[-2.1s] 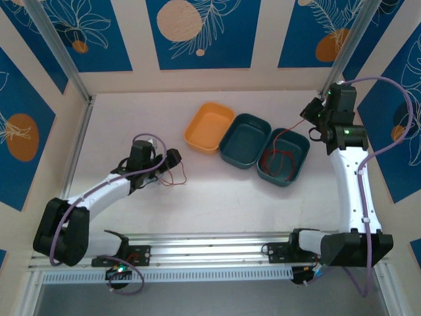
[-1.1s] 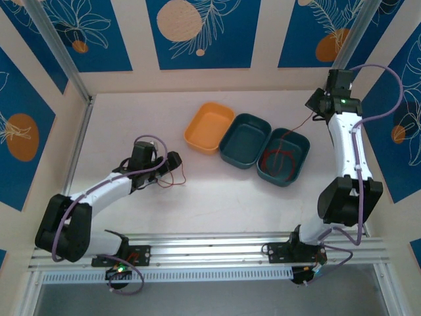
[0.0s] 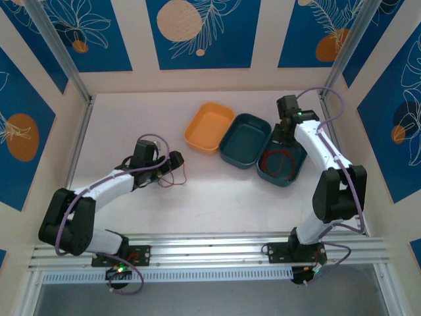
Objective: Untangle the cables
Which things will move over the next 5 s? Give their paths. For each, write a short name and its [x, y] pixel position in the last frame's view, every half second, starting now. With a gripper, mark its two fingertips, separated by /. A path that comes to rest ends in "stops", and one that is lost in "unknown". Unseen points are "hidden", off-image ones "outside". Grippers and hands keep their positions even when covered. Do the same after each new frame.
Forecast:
robot's left gripper: [163, 170]/[180, 160] [164, 170]/[181, 160] [164, 170]/[181, 160] [164, 169]/[181, 160] [164, 169]/[181, 160] [163, 168]/[180, 158] [158, 169]/[176, 159] [139, 169]/[156, 156] [137, 177]/[150, 166] [145, 176]/[151, 171] [151, 172]/[151, 172]
robot's right gripper: [285, 142]/[286, 142] [278, 159]/[279, 159] [271, 160]/[272, 160] [267, 162]/[267, 162] [266, 164]/[272, 165] [276, 152]/[287, 155] [250, 149]/[259, 150] [197, 165]/[206, 164] [182, 166]/[191, 164] [185, 166]/[186, 166] [193, 154]/[193, 154]

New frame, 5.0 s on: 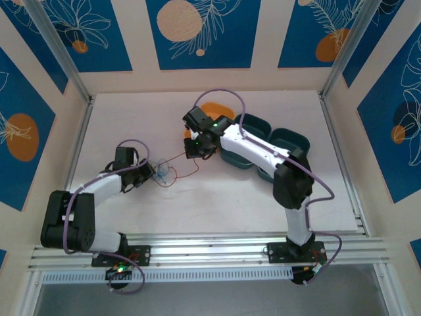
red cable: [176, 171] [194, 157] [209, 140] [249, 137] [281, 145] [286, 152] [284, 155] [280, 157] stops
robot's left gripper: [151, 172]/[151, 172] [149, 173]/[153, 169] [139, 173]/[154, 161] stops
robot's right gripper: [193, 153]/[193, 153] [214, 141]/[214, 141] [222, 133]/[223, 133] [276, 125]/[276, 125] [308, 140]/[309, 140] [309, 144]/[309, 144] [305, 147]/[305, 147] [299, 150]/[299, 151] [296, 146]/[297, 146] [299, 146]/[307, 148] [287, 135]/[301, 139]

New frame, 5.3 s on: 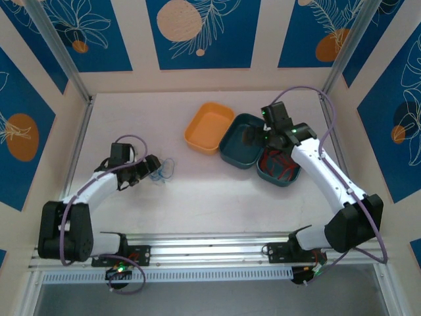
blue cable: [162, 170] [172, 172] [183, 177] [183, 178] [183, 178] [183, 177] [184, 173] [185, 174] [184, 177] stops
blue cable: [158, 173] [168, 176] [178, 180] [179, 181] [179, 181] [179, 180] stops
thin white cable: [161, 170] [171, 172] [181, 175] [183, 176] stops
robot's left gripper: [142, 175]/[157, 165] [162, 173]/[167, 170] [176, 177]/[181, 174] [171, 177]/[176, 175] [171, 179]/[175, 177] [172, 178]/[175, 177] [171, 178]/[173, 177] [170, 176]/[171, 175] [166, 177]/[170, 175] [164, 176]/[168, 175] [168, 176]/[174, 174]
robot's right gripper: [251, 138]/[275, 141] [228, 142]/[252, 141] [205, 161]/[223, 159] [197, 169]/[208, 168] [194, 170]/[203, 170] [194, 171]/[199, 171] [201, 165]/[201, 165] [205, 148]/[205, 148] [208, 139]/[209, 139] [192, 169]/[196, 167] [184, 172]/[187, 172]

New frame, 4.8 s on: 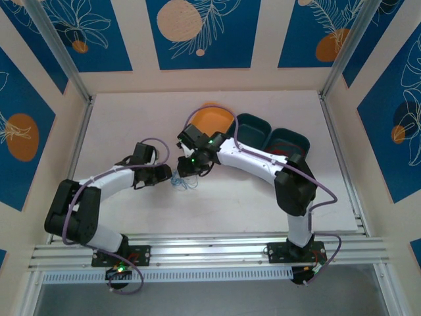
blue cable: [184, 179] [191, 177] [192, 176] [192, 175] [190, 175] [192, 166] [205, 154] [219, 149] [230, 147] [243, 141] [260, 134]
blue cable: [179, 179] [184, 176] [186, 175] [186, 175] [183, 174] [172, 171] [161, 167] [152, 170] [149, 173] [146, 171] [143, 173]
thin white cable: [184, 174] [187, 172] [188, 172] [188, 172] [188, 172] [187, 170] [190, 166] [187, 168] [184, 172] [186, 169] [186, 175]
robot's left gripper: [163, 177]/[169, 175] [177, 172]/[177, 171] [179, 168]/[180, 168] [179, 168]/[180, 168] [178, 169]/[178, 169] [150, 164]/[151, 164] [132, 166]/[133, 166] [120, 171]/[120, 171] [115, 176]/[115, 176] [113, 175]/[113, 175] [110, 175]/[110, 175]
robot's right gripper: [183, 173]/[187, 172] [190, 167]/[194, 167] [193, 178]/[198, 177] [193, 181]/[198, 180] [196, 179]/[196, 179] [217, 155]/[217, 155] [240, 142]/[240, 142] [258, 137]/[259, 137] [283, 131]/[283, 131] [290, 128]/[291, 128] [318, 118]/[318, 118]

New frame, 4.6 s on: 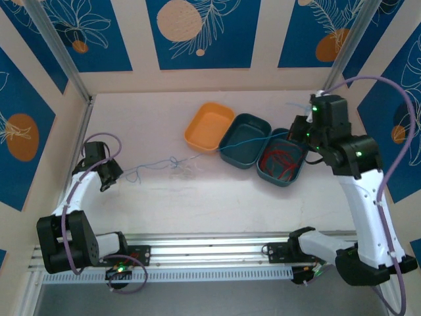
blue cable: [246, 140] [264, 133] [257, 123] [222, 117] [209, 117] [209, 109] [246, 98] [283, 87] [287, 79] [245, 79] [221, 85]
blue cable: [145, 171] [142, 174] [143, 173] [149, 172] [151, 177] [147, 176] [147, 176] [147, 176] [148, 177] [149, 181] [150, 183]
thin white cable: [186, 169] [186, 176] [184, 181] [182, 181] [182, 181] [181, 182] [177, 181] stops
robot's left gripper: [113, 175]/[113, 175] [109, 175]/[109, 175] [113, 170]/[113, 170] [139, 153]/[140, 152] [164, 157]/[175, 155] [194, 173]/[205, 178] [198, 174]/[198, 174] [177, 169]/[177, 169] [174, 169]/[174, 169] [165, 163]/[184, 160] [148, 161]/[170, 157]
robot's right gripper: [299, 124]/[299, 124] [319, 116]/[319, 116] [300, 98]/[301, 98] [232, 91]/[232, 91] [216, 87]/[216, 87] [219, 75]/[219, 75] [225, 70]/[226, 70] [298, 69]/[299, 69] [316, 68]/[317, 68] [259, 55]/[260, 55] [228, 59]/[229, 59]

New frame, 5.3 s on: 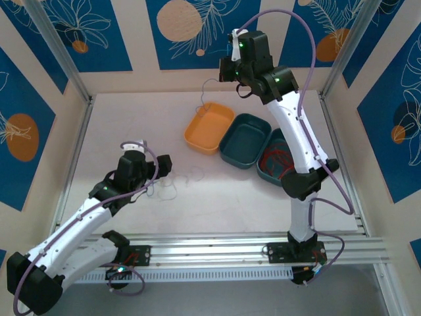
blue cable: [212, 83] [215, 109] [216, 120] [214, 126] [212, 131] [211, 127] stops
blue cable: [150, 183] [150, 183] [150, 183] [150, 183] [150, 183] [150, 183] [150, 183] [151, 183] [150, 169] [154, 156] [158, 154]
robot's left gripper: [142, 162]/[165, 158] [129, 166]/[154, 161] [129, 167]/[154, 162] [130, 168]/[155, 163] [133, 169]/[158, 165] [133, 174]/[155, 166] [144, 174]/[151, 169] [149, 176]/[152, 174] [148, 166]/[148, 166] [147, 152]/[147, 152] [153, 150]/[153, 150]
robot's right gripper: [225, 63]/[225, 63] [220, 79]/[220, 79] [225, 103]/[225, 103] [216, 119]/[216, 119] [208, 127]/[215, 127] [206, 127]/[219, 125] [186, 158]/[208, 152] [181, 158]/[204, 152] [181, 158]/[204, 152] [174, 161]/[191, 155] [166, 157]/[173, 155]

